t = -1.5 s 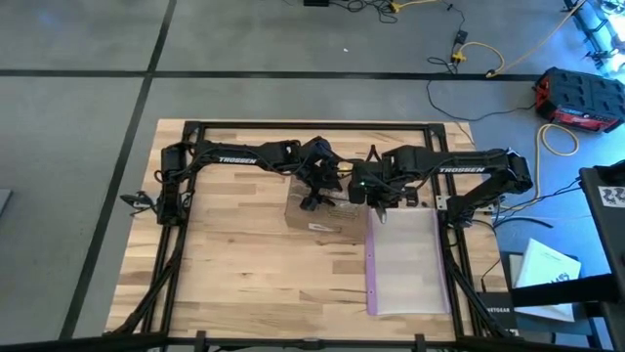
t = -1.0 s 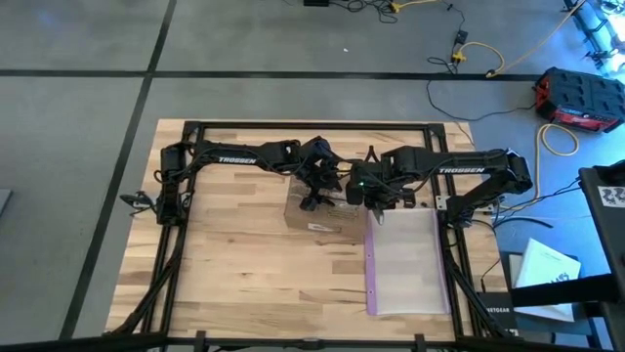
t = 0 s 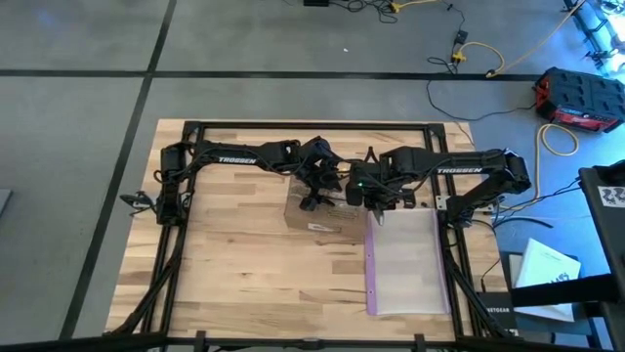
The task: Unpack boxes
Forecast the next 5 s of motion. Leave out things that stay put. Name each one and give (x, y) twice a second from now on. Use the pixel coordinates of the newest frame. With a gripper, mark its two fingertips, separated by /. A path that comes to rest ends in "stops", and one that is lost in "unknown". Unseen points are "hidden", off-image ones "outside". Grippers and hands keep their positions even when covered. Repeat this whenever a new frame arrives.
robot's left gripper: (340, 190)/(334, 204) (340, 190)/(334, 204) (340, 190)/(334, 204) (336, 190)/(330, 203) (313, 203)/(306, 216) (316, 200)/(309, 214) (310, 194)/(307, 209) (316, 211)/(312, 227) (335, 213)/(331, 229) (347, 228)/(341, 244) (348, 224)/(343, 240)

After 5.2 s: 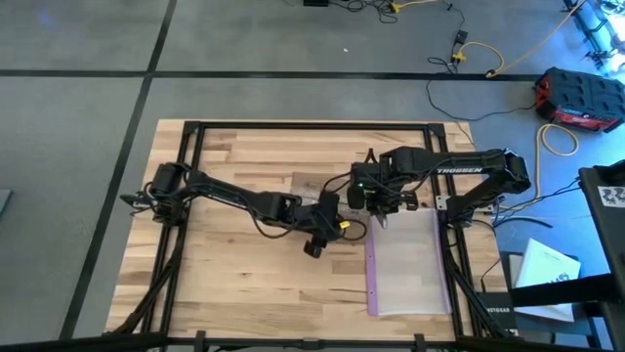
taped cardboard box: (328, 204) (328, 203) (328, 201) (328, 200) (328, 199) (328, 198) (329, 196) (329, 193) stops
silver utility knife: (378, 212) (377, 212) (376, 213) (375, 215) (373, 218) (373, 219) (373, 222) (381, 222) (400, 212) (393, 216) (394, 210)
robot's left gripper: (343, 218)/(338, 234) (340, 213)/(336, 228) (343, 210)/(341, 225) (350, 214)/(347, 228) (351, 208)/(348, 223) (351, 206)/(349, 221) (351, 203)/(349, 218) (350, 202)/(348, 216) (336, 175)/(337, 191) (277, 153)/(286, 165) (262, 181)/(270, 191)
robot's right gripper: (373, 215)/(378, 216) (372, 215)/(377, 215) (370, 217)/(374, 217) (370, 218)/(374, 218) (368, 223)/(373, 223) (368, 223)/(372, 223) (367, 227)/(372, 228) (379, 228)/(383, 228) (392, 205)/(397, 204) (382, 210)/(385, 209) (383, 203)/(387, 203)

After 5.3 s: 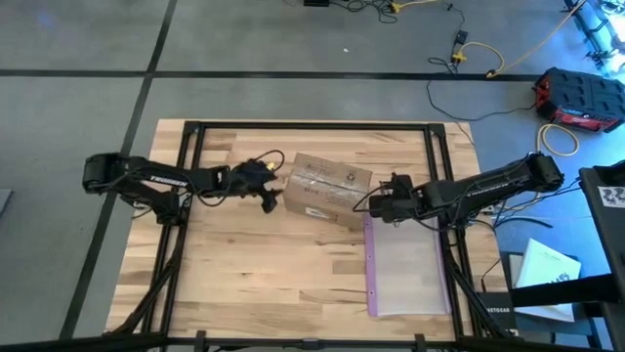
taped cardboard box: (328, 191) (336, 204) (338, 207) (339, 208) (338, 209) (337, 208) (335, 206) (335, 208) (335, 208) (336, 205) (337, 202)
silver utility knife: (394, 209) (393, 188) (394, 196) (397, 236) (401, 243) (396, 231) (392, 218) (383, 192) (365, 228) (366, 236) (366, 245)
robot's left gripper: (278, 179)/(284, 190) (297, 208)/(299, 220) (297, 205)/(298, 218) (282, 167)/(287, 178) (283, 166)/(287, 177) (289, 172)/(291, 182) (296, 202)/(294, 212) (297, 217)/(293, 227) (297, 219)/(291, 229) (296, 229)/(290, 240) (296, 235)/(290, 246)
robot's right gripper: (382, 203)/(386, 202) (387, 193)/(391, 193) (384, 206)/(386, 205) (388, 241)/(390, 239) (394, 251)/(396, 250) (392, 237)/(395, 235) (384, 218)/(387, 217) (376, 194)/(379, 193) (355, 232)/(357, 230) (361, 268)/(362, 265) (362, 266)/(364, 262)

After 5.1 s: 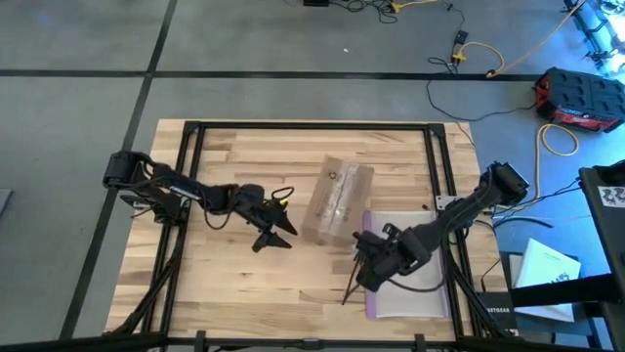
silver utility knife: (366, 246) (372, 241) (369, 238) (361, 236) (356, 233) (351, 230) (351, 228) stops
robot's left gripper: (297, 235)/(292, 247) (300, 237)/(295, 249) (300, 233)/(297, 246) (303, 225)/(300, 239) (311, 216)/(305, 230) (315, 204)/(309, 217) (322, 196)/(317, 209) stops
robot's right gripper: (366, 259)/(368, 255) (380, 234)/(383, 231) (379, 234)/(380, 230) (360, 239)/(360, 235) (356, 236)/(357, 232) (356, 228)/(357, 224) (356, 227)/(357, 223) (357, 226)/(357, 222) (357, 225)/(358, 221) stops

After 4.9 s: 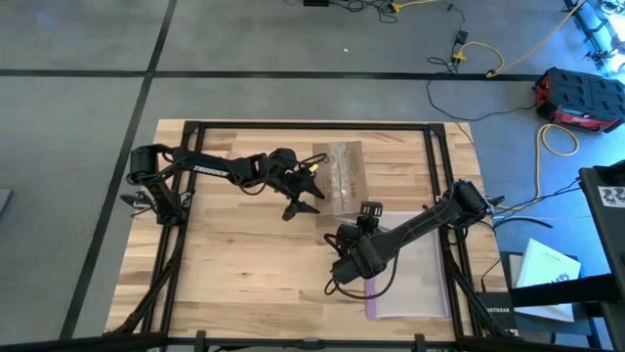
silver utility knife: (355, 226) (355, 225) (355, 225) (356, 225) (358, 224) (360, 224) (363, 223) (372, 228) (400, 243) (405, 250) (404, 253)
robot's left gripper: (324, 200)/(319, 213) (324, 200)/(319, 213) (324, 200)/(319, 213) (324, 200)/(319, 214) (323, 204)/(317, 217) (316, 209)/(310, 221) (313, 210)/(307, 223) (314, 210)/(307, 222) (317, 209)/(311, 221) (318, 213)/(313, 225) (324, 197)/(320, 210)
robot's right gripper: (362, 223)/(362, 219) (361, 222)/(362, 218) (362, 223)/(363, 219) (362, 224)/(363, 220) (363, 225)/(364, 221) (364, 225)/(365, 221) (369, 221)/(370, 217) (374, 227)/(376, 223) (402, 247)/(405, 246) (402, 252)/(405, 251) (404, 268)/(414, 264)

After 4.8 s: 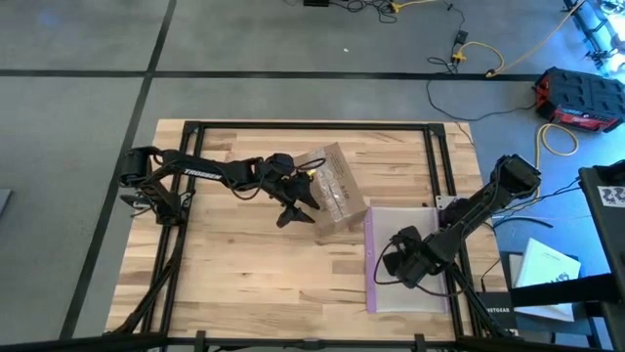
silver utility knife: (404, 252) (403, 254) (402, 254) (401, 254) (399, 254) (393, 251) stops
robot's left gripper: (319, 210)/(314, 222) (325, 184)/(324, 198) (326, 183)/(325, 196) (326, 182)/(326, 195) (326, 180)/(326, 194) (326, 174)/(325, 190) (327, 160)/(325, 178) (327, 158)/(326, 179) (328, 167)/(326, 189) (334, 168)/(332, 187) (335, 173)/(335, 173)
robot's right gripper: (401, 261)/(409, 257) (400, 273)/(410, 269) (397, 275)/(407, 271) (397, 275)/(407, 271) (397, 275)/(407, 271) (389, 264)/(398, 260) (387, 263)/(396, 260) (385, 262)/(395, 258) (387, 262)/(397, 257) (388, 265)/(397, 260) (391, 260)/(400, 254)

